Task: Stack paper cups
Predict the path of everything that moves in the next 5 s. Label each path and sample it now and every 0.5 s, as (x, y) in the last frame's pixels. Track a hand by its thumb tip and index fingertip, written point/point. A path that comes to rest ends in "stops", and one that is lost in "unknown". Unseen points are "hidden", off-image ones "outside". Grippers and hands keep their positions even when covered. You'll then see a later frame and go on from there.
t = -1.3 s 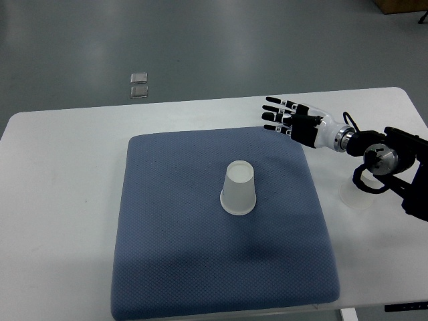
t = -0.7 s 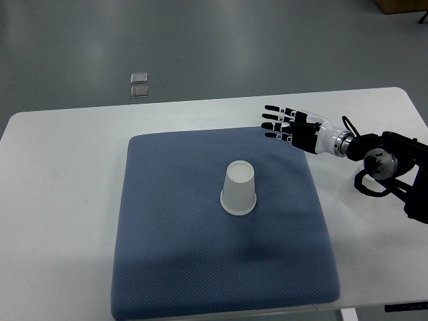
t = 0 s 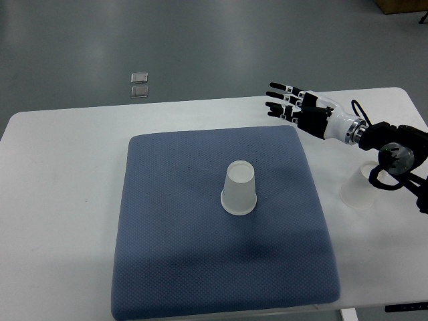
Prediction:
white paper cup: (362, 185) (362, 185) (362, 185) (362, 185) (362, 185) (361, 183) (360, 180) (360, 177) (326, 141) (270, 142) (257, 150)
five-fingered robot hand: (292, 115)/(270, 84) (299, 126)/(293, 89) (338, 142)/(313, 99) (376, 177)/(338, 139) (381, 191)/(344, 155) (377, 189)/(345, 158) (372, 186)/(346, 162) (368, 184)/(347, 166) (334, 148)/(312, 130) (281, 148)/(255, 129) (268, 156)/(242, 138)

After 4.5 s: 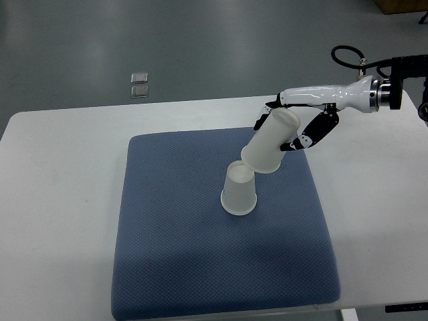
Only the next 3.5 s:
white paper cup: (270, 142) (257, 150) (246, 159) (241, 174) (235, 189) stops
five-fingered robot hand: (281, 148)/(255, 129) (268, 156)/(242, 138) (258, 164)/(231, 145) (258, 173)/(224, 150) (259, 182)/(217, 154) (274, 157)/(239, 132) (289, 132)/(261, 110) (304, 106)/(284, 88)

